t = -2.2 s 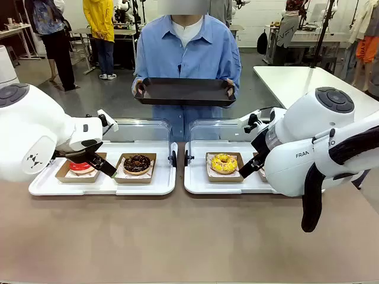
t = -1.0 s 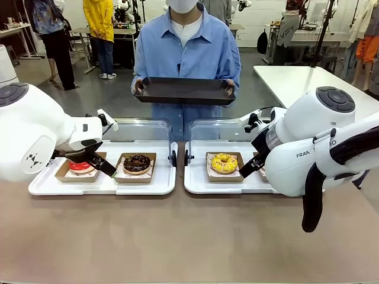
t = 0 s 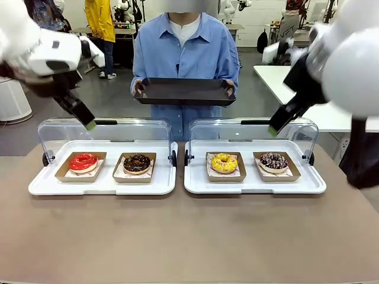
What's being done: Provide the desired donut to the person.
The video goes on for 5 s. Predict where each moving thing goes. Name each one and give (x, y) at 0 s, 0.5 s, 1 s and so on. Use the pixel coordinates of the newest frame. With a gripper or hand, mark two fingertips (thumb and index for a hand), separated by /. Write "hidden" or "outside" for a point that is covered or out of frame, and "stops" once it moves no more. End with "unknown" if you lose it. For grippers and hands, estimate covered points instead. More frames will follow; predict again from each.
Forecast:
black serving tray: (184, 92) (184, 91) (185, 91) (187, 90) (188, 90) (189, 90) (189, 88) (191, 87) (192, 86) (191, 88) (187, 88)
hand on the left: (142, 82)/(140, 93) (142, 81)/(140, 93) (142, 80)/(141, 93) (144, 79)/(144, 92) (145, 79)/(144, 91) (146, 79)/(145, 91) (144, 77)/(143, 90) (109, 76)/(102, 87) (76, 79)/(64, 90) (80, 99)/(72, 118) (76, 99)/(70, 117)
hand on the right: (227, 81)/(229, 95) (226, 80)/(229, 94) (227, 80)/(230, 93) (229, 81)/(231, 93) (230, 79)/(232, 93) (230, 80)/(233, 93) (230, 79)/(233, 91) (231, 78)/(234, 90) (232, 77)/(235, 90) (232, 78)/(236, 91) (229, 78)/(232, 91)
robot's left gripper: (91, 127)/(71, 109) (87, 112)/(66, 93) (88, 115)/(67, 99) (59, 100)/(61, 98) (19, 97)/(37, 88) (2, 96)/(26, 86) outside/(16, 87) stops
robot's right gripper: (297, 115)/(272, 131) (306, 91)/(280, 108) (305, 97)/(280, 112) (311, 97)/(306, 99) (331, 98)/(344, 99) (340, 106)/(353, 111) stops

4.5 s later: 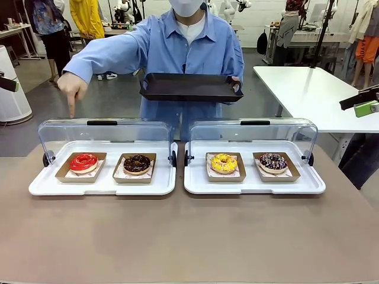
black serving tray: (191, 88) (187, 88) (182, 88) (184, 89) (186, 89) stops
hand on the left: (80, 99)/(72, 118) (76, 99)/(70, 117) (72, 99)/(68, 117) (73, 96)/(69, 114) (73, 94)/(70, 112) (74, 92)/(70, 110) (74, 90)/(70, 107) (75, 90)/(72, 107) stops
robot's left gripper: outside/(16, 88) outside/(16, 88) outside/(16, 88) outside/(15, 88) outside/(15, 88) outside/(23, 133) (22, 184)/(43, 166) (34, 185)/(52, 166) (39, 184)/(56, 165) (39, 187)/(56, 167) (46, 191)/(63, 171)

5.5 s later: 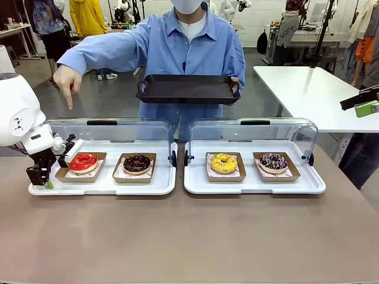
red glazed donut in cardboard box: (81, 167) (81, 167) (81, 167) (81, 168) (77, 153) (72, 135) (67, 117) (69, 118) (70, 117) (70, 110) (72, 95)
black serving tray: (188, 89) (188, 90) (189, 89) (188, 90) (187, 91) (185, 92) (183, 93) (181, 93) (179, 101) (177, 107) (177, 108)
hand on the left: (74, 92)/(70, 109) (75, 93)/(71, 110) (74, 93)/(70, 110) (74, 90)/(67, 103) (94, 88)/(87, 99) (119, 86)/(112, 97) (144, 84)/(138, 95) (140, 84)/(134, 95) (134, 90)/(127, 103) (131, 95)/(122, 110) (130, 96)/(120, 110)
hand on the right: (231, 78)/(234, 92) (230, 79)/(234, 92) (231, 78)/(235, 91) (231, 79)/(234, 93) (230, 80)/(233, 93) (229, 80)/(232, 94) (229, 81)/(231, 95) (230, 80)/(232, 95) (229, 87)/(234, 104) (228, 92)/(234, 110) (227, 92)/(234, 110)
robot's left gripper: (50, 189)/(64, 169) (56, 185)/(62, 176) (59, 183)/(61, 180) (60, 181)/(60, 181) (48, 176)/(48, 176) (30, 152)/(31, 152) (32, 122)/(32, 122) (38, 122)/(38, 122) (36, 120)/(37, 120) (36, 120)/(37, 120) (37, 106)/(38, 105)

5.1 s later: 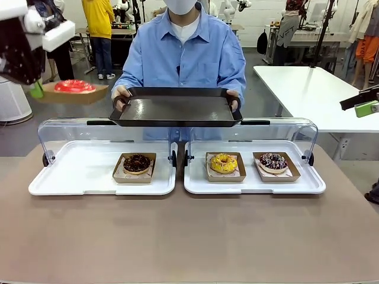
red glazed donut in cardboard box: (73, 92) (110, 82) (143, 86) (153, 91) (154, 96) (153, 99) (150, 100) (149, 100) (149, 96) (154, 88) (161, 88)
black serving tray: (176, 108) (175, 106) (175, 106) (174, 105) (173, 105) (172, 106) (171, 106) (169, 106) (170, 102) (174, 92) (179, 92)
hand on the left: (130, 96)/(120, 110) (127, 95)/(119, 108) (125, 93)/(119, 108) (124, 91)/(119, 107) (123, 92)/(118, 108) (122, 92)/(117, 109) (121, 93)/(117, 109) (118, 93)/(115, 109) (119, 90)/(116, 106) (125, 83)/(123, 96) (134, 83)/(133, 95)
hand on the right: (227, 92)/(234, 110) (226, 91)/(233, 109) (226, 90)/(232, 108) (225, 90)/(232, 108) (224, 89)/(231, 108) (223, 89)/(229, 108) (221, 89)/(228, 108) (220, 88)/(227, 107) (219, 85)/(226, 102) (220, 80)/(227, 93) (221, 82)/(227, 93)
robot's left gripper: (40, 97)/(40, 96) (84, 85)/(85, 84) (126, 85)/(126, 85) (140, 97)/(140, 96) (137, 103)/(138, 101) (135, 107)/(139, 99) (133, 107)/(139, 95) (128, 104)/(136, 91) (82, 96)/(99, 82) (40, 115)/(60, 97) (40, 121)/(57, 101)

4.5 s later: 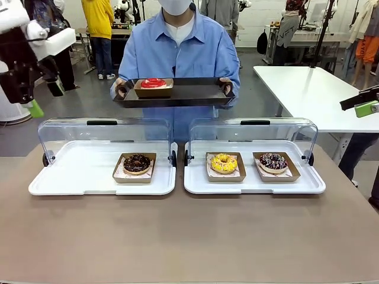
black serving tray: (174, 92) (179, 92) (177, 95) (176, 96) (176, 96) (176, 95) (176, 95) (174, 96) (173, 95) (169, 94) (166, 93)
hand on the left: (125, 83)/(123, 96) (134, 83)/(133, 95) (135, 86)/(133, 98) (135, 87)/(134, 99) (136, 87)/(134, 99) (137, 87)/(134, 98) (136, 88)/(134, 98) (136, 88)/(132, 98) (136, 87)/(132, 98) (133, 86)/(129, 97) (129, 86)/(124, 97)
hand on the right: (220, 80)/(227, 93) (221, 82)/(227, 93) (217, 86)/(223, 97) (215, 87)/(220, 98) (215, 86)/(220, 98) (215, 86)/(221, 98) (217, 85)/(224, 98) (224, 82)/(227, 88) (229, 78)/(229, 81) (236, 98)/(229, 110) (229, 101)/(224, 116)
robot's left gripper: (40, 115)/(60, 97) (40, 121)/(57, 101) (41, 122)/(58, 102) (25, 92)/(37, 74) outside/(5, 86) outside/(12, 118) outside/(11, 110) stops

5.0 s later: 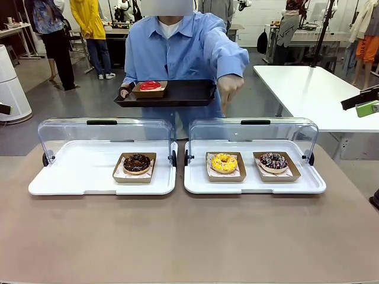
red glazed donut in cardboard box: (150, 89) (147, 92) (148, 93) (152, 92) (157, 92) (159, 91) stops
black serving tray: (166, 93) (163, 96) (164, 97) (168, 97) (172, 97) (175, 96) stops
hand on the left: (129, 86)/(124, 97) (125, 89)/(121, 100) (126, 89)/(122, 100) (130, 88)/(127, 100) (135, 87)/(131, 98) (137, 86)/(134, 97) stops
hand on the right: (229, 101)/(224, 116) (228, 102)/(222, 119) (227, 99)/(221, 117) (229, 98)/(223, 115) (230, 95)/(223, 111) (231, 94)/(224, 110) (232, 93)/(224, 109) (231, 93)/(223, 108) (229, 93)/(221, 108) stops
robot's right gripper: (342, 107)/(356, 112) (342, 107)/(356, 112) (314, 99)/(320, 107) (281, 100)/(281, 113) (264, 115)/(262, 132) (260, 131)/(260, 149) (261, 130)/(260, 148) (260, 132)/(261, 151) (246, 148)/(253, 169) (233, 159)/(236, 180) (231, 164)/(234, 184)

